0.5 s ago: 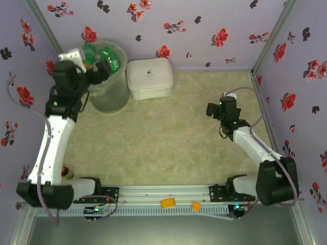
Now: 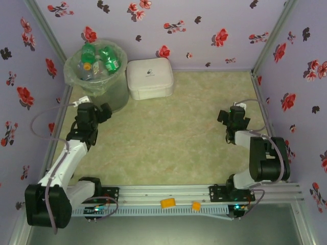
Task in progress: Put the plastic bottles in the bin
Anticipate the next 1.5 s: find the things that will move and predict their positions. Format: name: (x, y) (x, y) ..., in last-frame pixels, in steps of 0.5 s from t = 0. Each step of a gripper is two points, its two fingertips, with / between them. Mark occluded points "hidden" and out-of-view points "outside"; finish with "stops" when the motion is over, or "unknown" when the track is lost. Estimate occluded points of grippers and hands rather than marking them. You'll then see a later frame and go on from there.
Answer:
robot's left gripper: (87, 114)/(104, 106) (88, 115)/(106, 113) (88, 119)/(106, 117) (88, 114)/(107, 112)

